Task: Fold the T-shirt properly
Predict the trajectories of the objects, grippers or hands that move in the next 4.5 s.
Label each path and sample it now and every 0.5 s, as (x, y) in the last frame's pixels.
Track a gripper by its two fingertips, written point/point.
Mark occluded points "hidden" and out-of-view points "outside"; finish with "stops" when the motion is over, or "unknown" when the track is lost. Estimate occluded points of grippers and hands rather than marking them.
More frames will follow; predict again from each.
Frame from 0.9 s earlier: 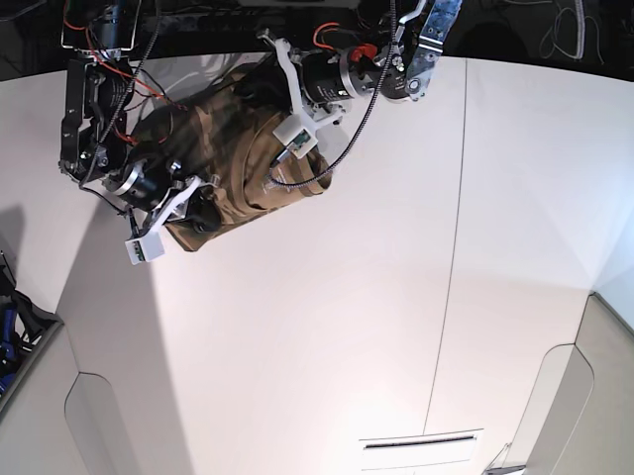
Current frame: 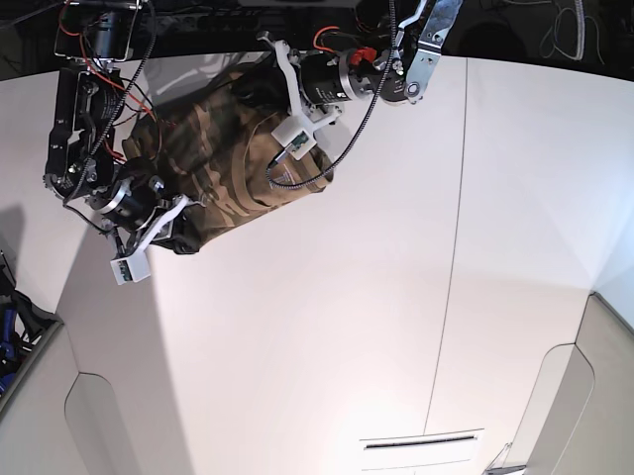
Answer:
camouflage T-shirt: (227, 158) (247, 178) (266, 198) (295, 191) (311, 193) stops
robot's left gripper: (241, 96)/(232, 85) (261, 133)/(251, 123) (337, 217)/(325, 210) (339, 242)/(326, 234) (336, 244)/(323, 237) (368, 215)/(353, 208) (448, 96)/(434, 89) outside outside outside
robot's right gripper: (195, 249)/(195, 249) (187, 226)/(187, 226) (185, 207)/(184, 207) (237, 163)/(237, 163) (240, 160)/(239, 160) (188, 131)/(187, 131) (170, 54)/(170, 54) outside outside outside

